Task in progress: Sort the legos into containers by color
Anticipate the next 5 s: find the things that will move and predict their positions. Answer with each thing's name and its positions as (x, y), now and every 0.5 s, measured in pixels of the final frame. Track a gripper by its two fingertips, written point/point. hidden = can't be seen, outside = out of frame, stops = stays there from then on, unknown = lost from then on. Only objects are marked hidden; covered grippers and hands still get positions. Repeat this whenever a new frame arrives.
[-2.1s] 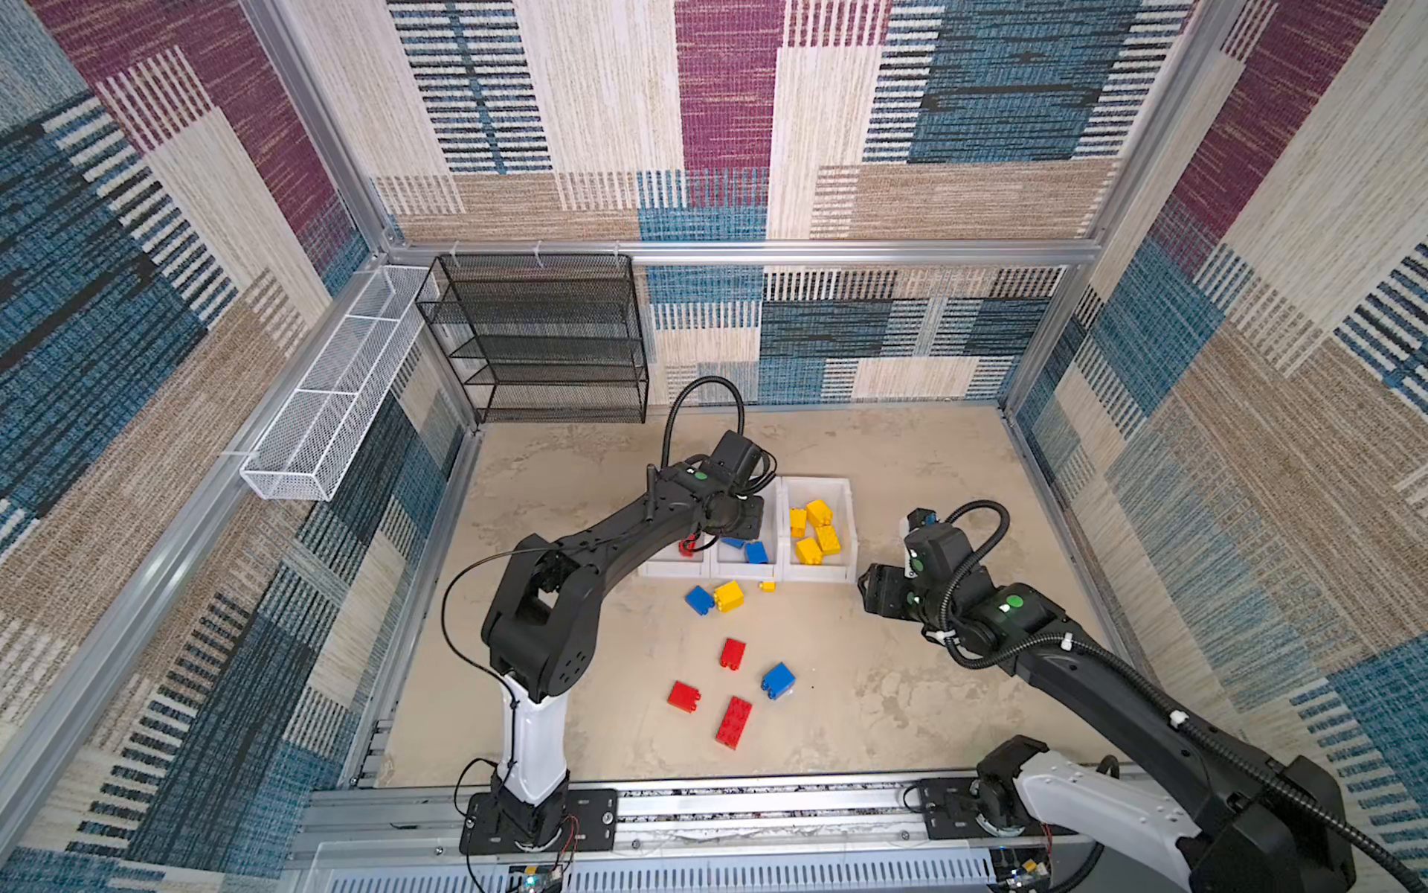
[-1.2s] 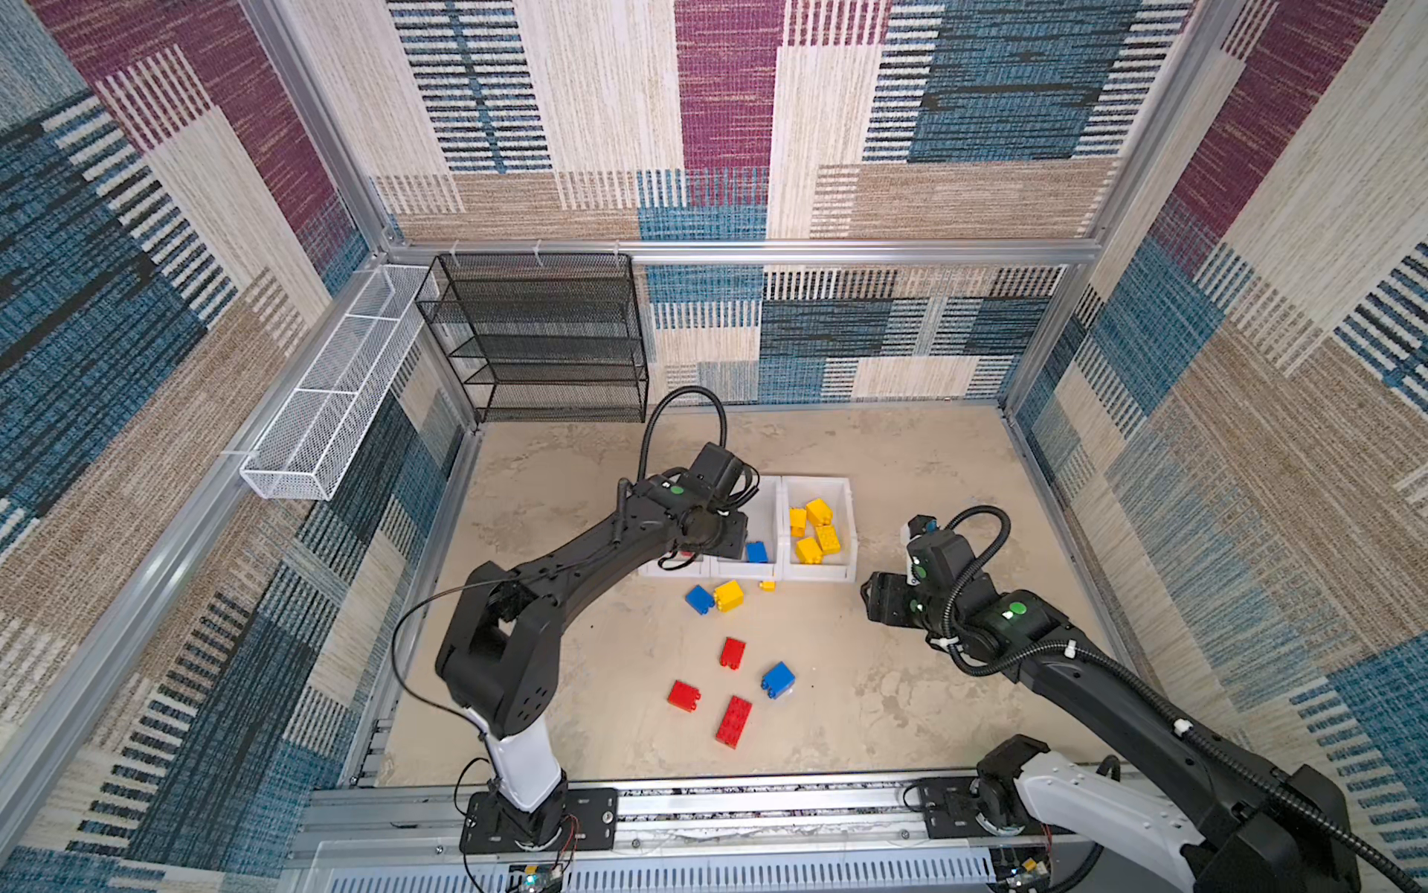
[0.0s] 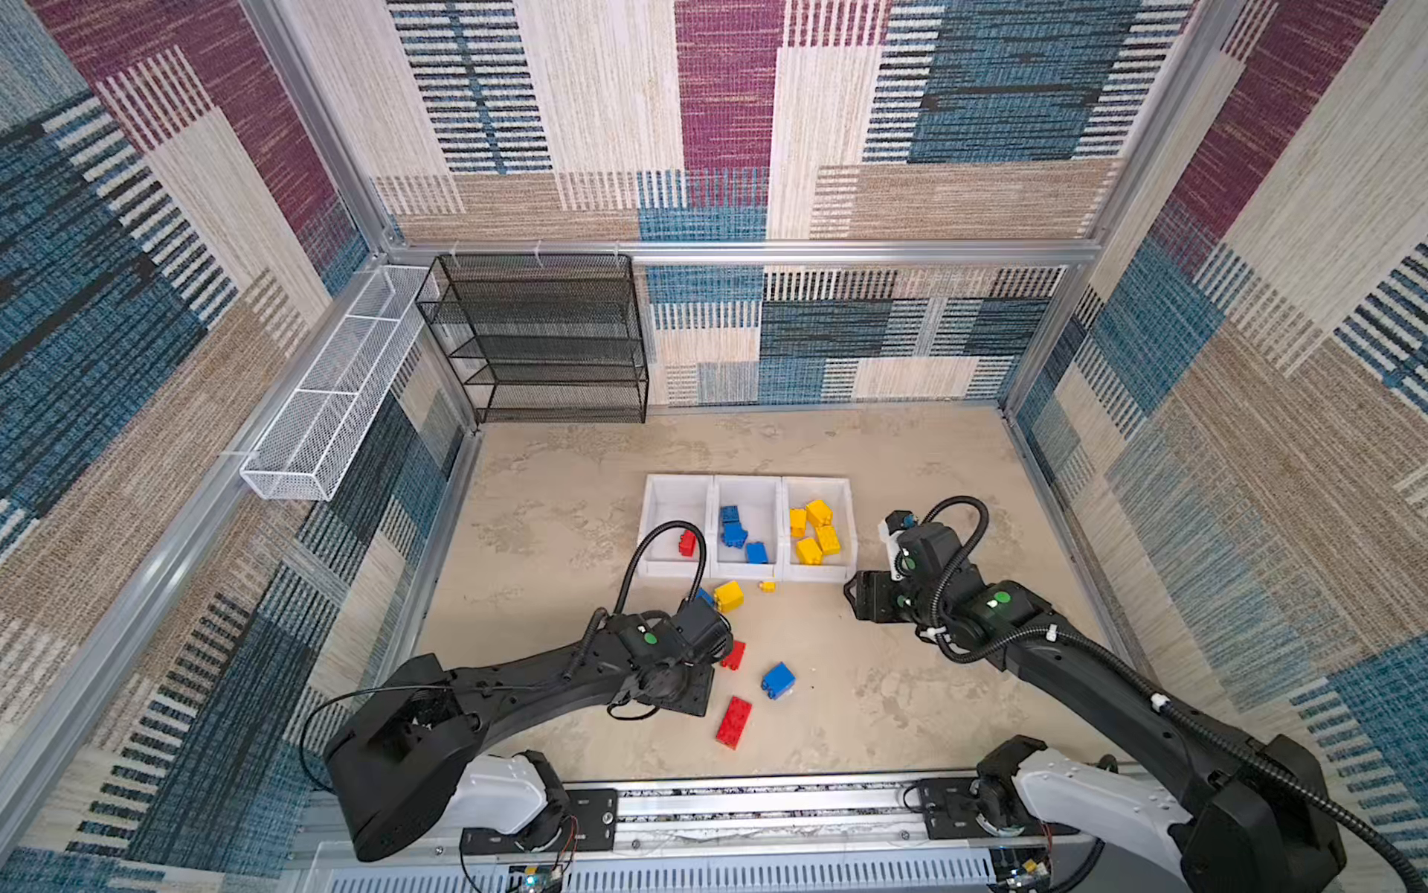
robot's left gripper: (670, 690)/(703, 697) (677, 693)/(702, 699) (693, 611)/(717, 614) (673, 538)/(697, 538) (668, 535)/(701, 535) (642, 566)/(676, 566) (613, 620)/(649, 614) (606, 648)/(642, 640) stops
robot's right gripper: (845, 590)/(884, 590) (843, 588)/(883, 589) (844, 584)/(883, 585) (847, 582)/(886, 584) (848, 582)/(888, 584) (835, 586)/(873, 586) (748, 630)/(786, 619) (709, 656)/(744, 645) (692, 661)/(719, 650) (706, 654)/(722, 647) (674, 530)/(690, 524)

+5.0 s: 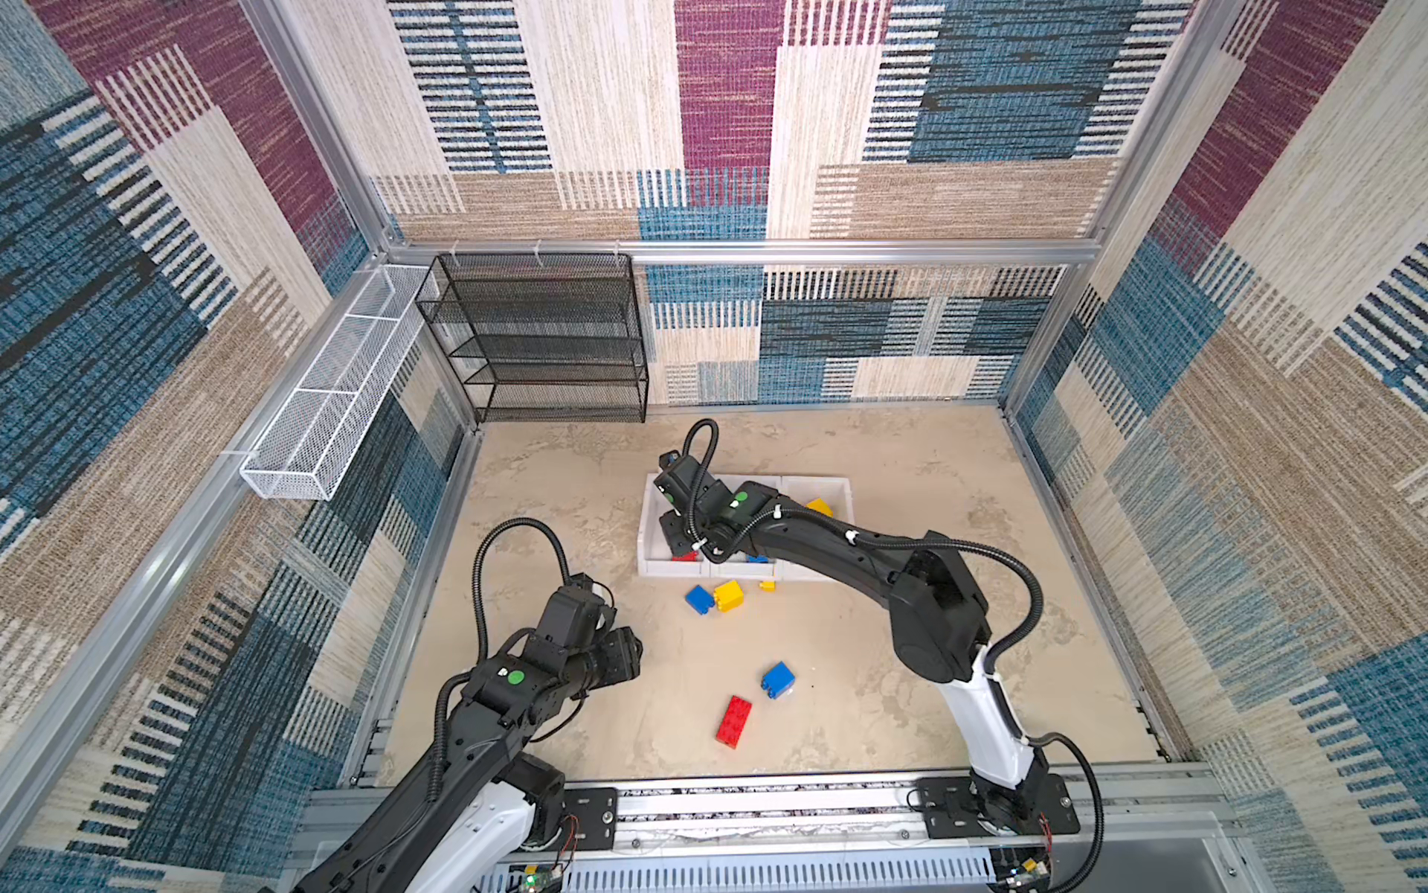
long red lego brick: (734, 721) (734, 721) (734, 721) (734, 721) hidden hidden hidden (669, 536) hidden hidden (665, 538)
robot's left gripper: (605, 657)/(640, 647) (609, 662)/(644, 653) (640, 672)/(674, 669) (708, 699)/(741, 711) (731, 717)/(754, 730) (739, 688)/(757, 699) (668, 554)/(687, 558) (665, 517)/(687, 520) (655, 525)/(683, 528) (624, 589)/(656, 589) (618, 629)/(649, 624)
robot's right gripper: (671, 529)/(687, 522) (663, 527)/(692, 513) (713, 511)/(747, 501) (800, 551)/(837, 550) (813, 556)/(851, 557) (815, 556)/(853, 558) (818, 554)/(854, 556) (826, 562)/(864, 564) (820, 569)/(859, 570) (756, 590)/(792, 583) (717, 596)/(749, 585)

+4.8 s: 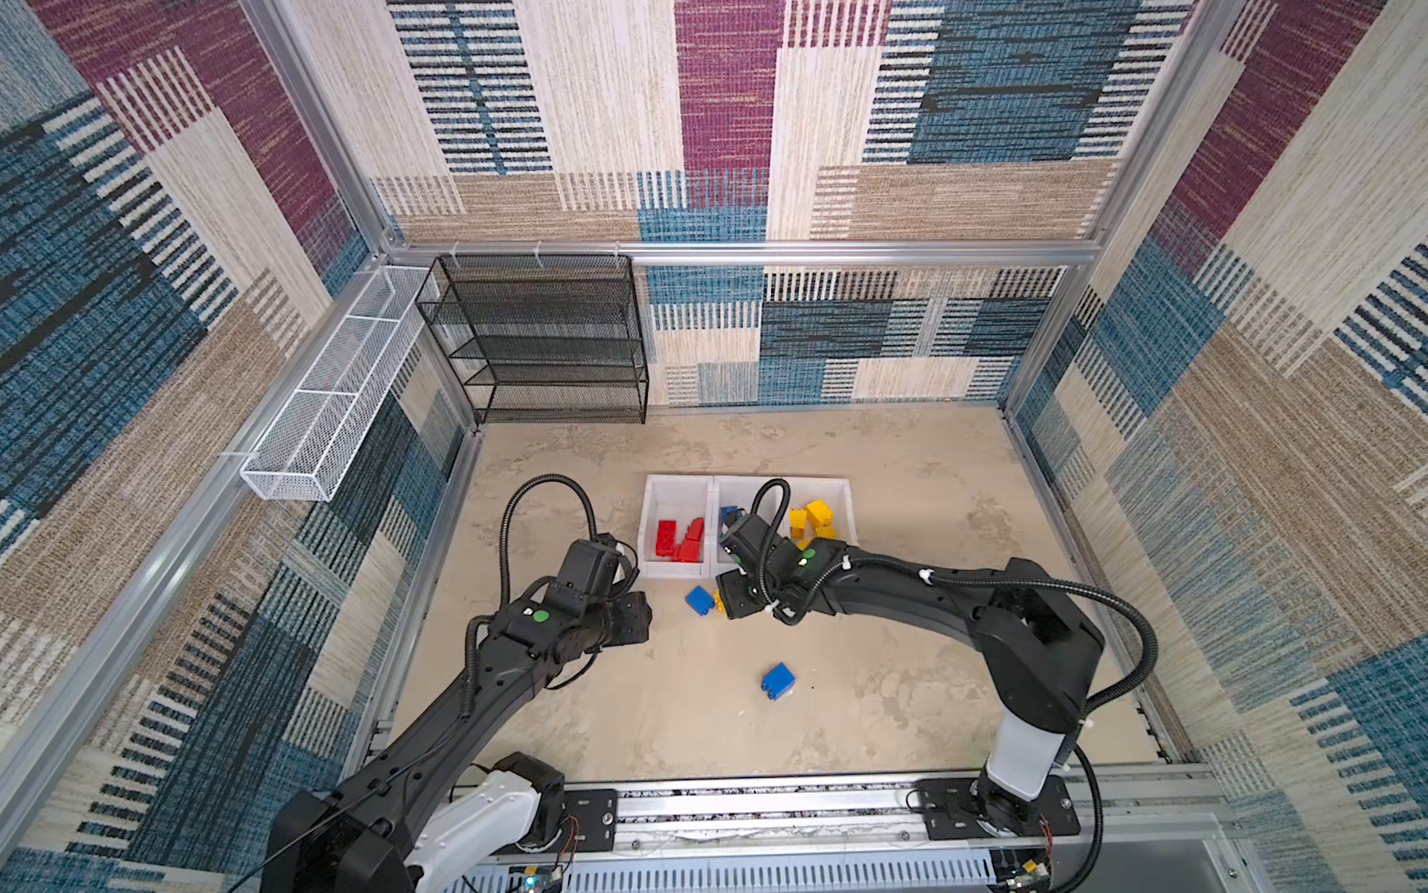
yellow lego brick: (727, 596) hidden hidden hidden (825, 542) stops
robot's left gripper: (620, 617)/(651, 614) (616, 643)/(647, 637) (617, 650)/(647, 643) (617, 654)/(648, 646) (619, 655)/(649, 647) (626, 654)/(656, 646) (661, 628)/(692, 623) (684, 601)/(715, 590) (684, 598)/(715, 586) (692, 603)/(717, 595) (689, 609)/(708, 603)
robot's right gripper: (722, 594)/(755, 583) (715, 598)/(743, 587) (722, 602)/(743, 594) (760, 554)/(783, 548) (789, 523)/(820, 519) (799, 535)/(835, 531) (826, 562)/(863, 562) (832, 564)/(869, 565) (834, 575)/(871, 575) stops

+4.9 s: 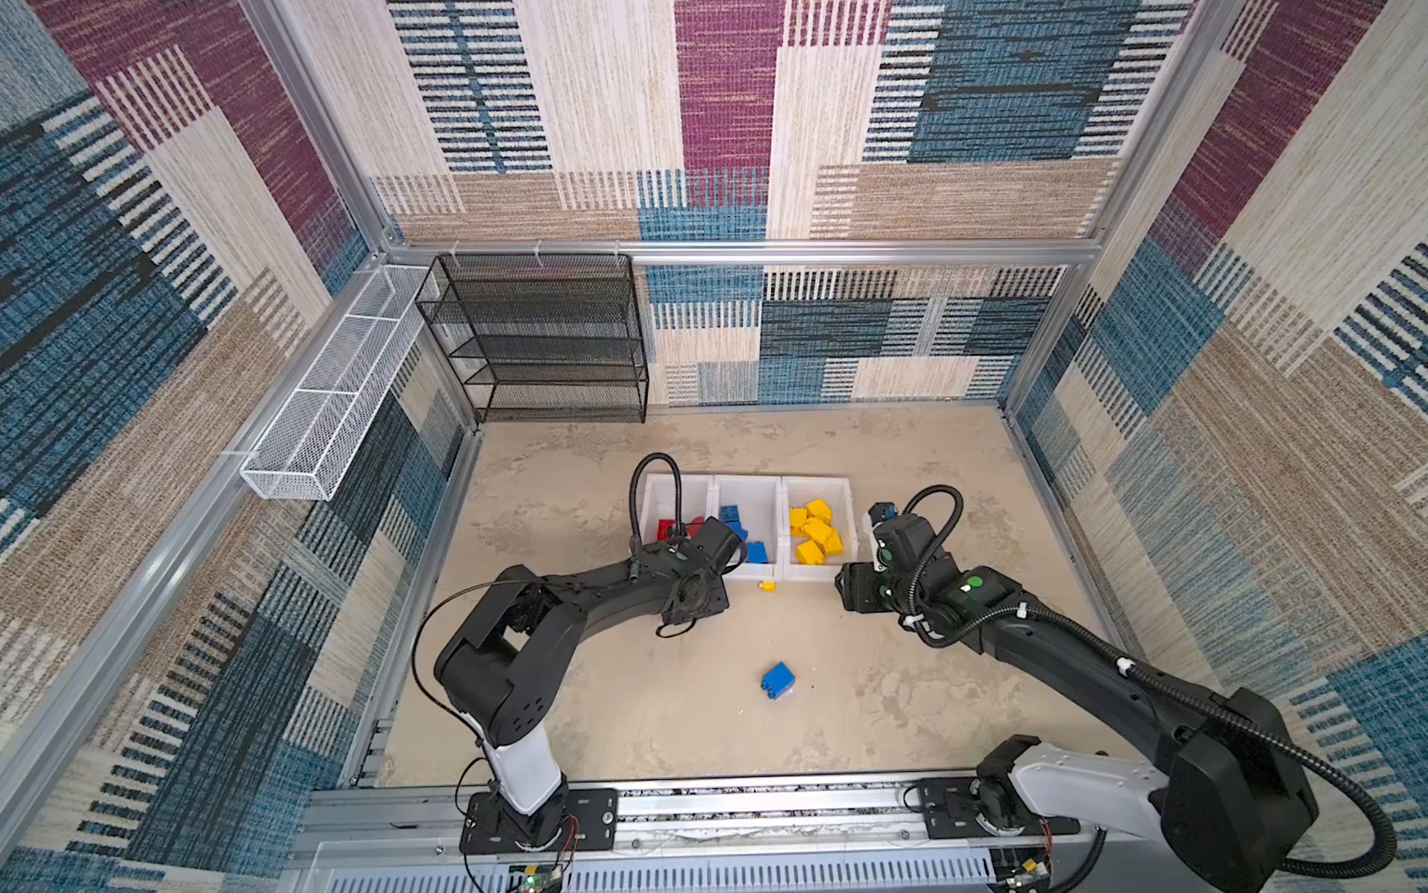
robot's left gripper: (690, 607)/(711, 601) (687, 601)/(706, 597) (727, 524)/(746, 523) (737, 504)/(766, 506) (670, 559)/(704, 559) (616, 617)/(652, 612) (612, 632)/(649, 627) (612, 635)/(648, 629) (612, 636)/(648, 629) (618, 640)/(654, 634) (637, 646)/(672, 643)
robot's right gripper: (836, 582)/(873, 580) (836, 581)/(873, 580) (838, 579)/(874, 577) (845, 595)/(880, 594) (793, 609)/(825, 604) (760, 602)/(786, 598) (755, 588)/(779, 587) (760, 583)/(775, 583) (776, 604)/(789, 603) (825, 548)/(839, 548) (808, 526)/(842, 525)

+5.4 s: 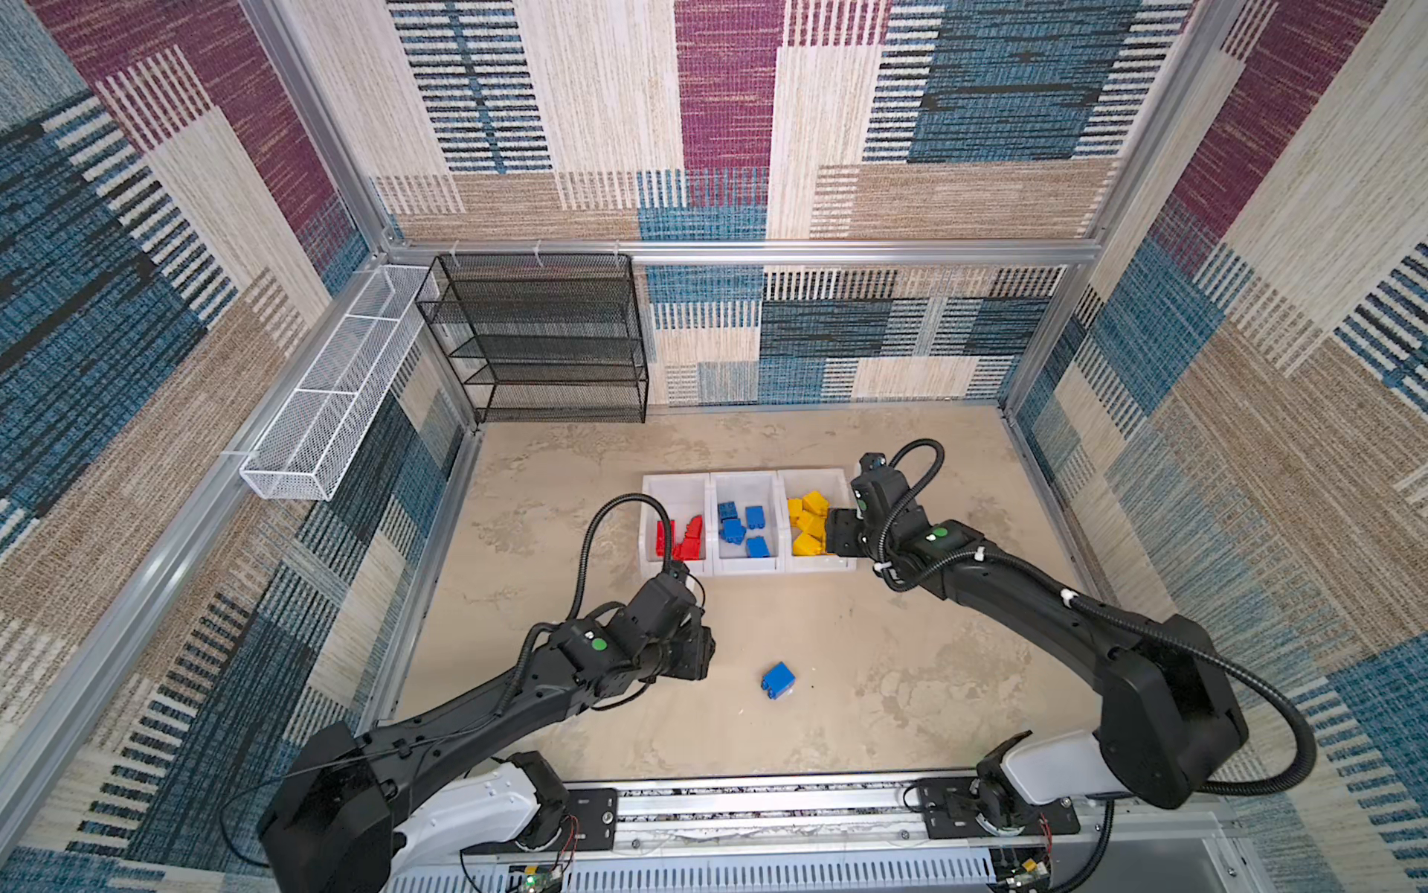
blue lego brick: (776, 681) (776, 681) hidden hidden hidden (741, 516) (747, 512) stops
robot's left gripper: (679, 643)/(714, 648) (755, 659)/(787, 677) (773, 674)/(792, 689) (753, 624)/(771, 633) (695, 526)/(712, 528) (730, 496)/(746, 497) (719, 488)/(750, 491) (571, 517)/(614, 512) (539, 546)/(594, 543) stops
robot's right gripper: (826, 524)/(867, 526) (858, 551)/(902, 558) (863, 556)/(907, 563) (865, 556)/(907, 564) (865, 557)/(907, 564) (860, 557)/(902, 563) (860, 544)/(906, 549) (917, 514)/(978, 522) stops

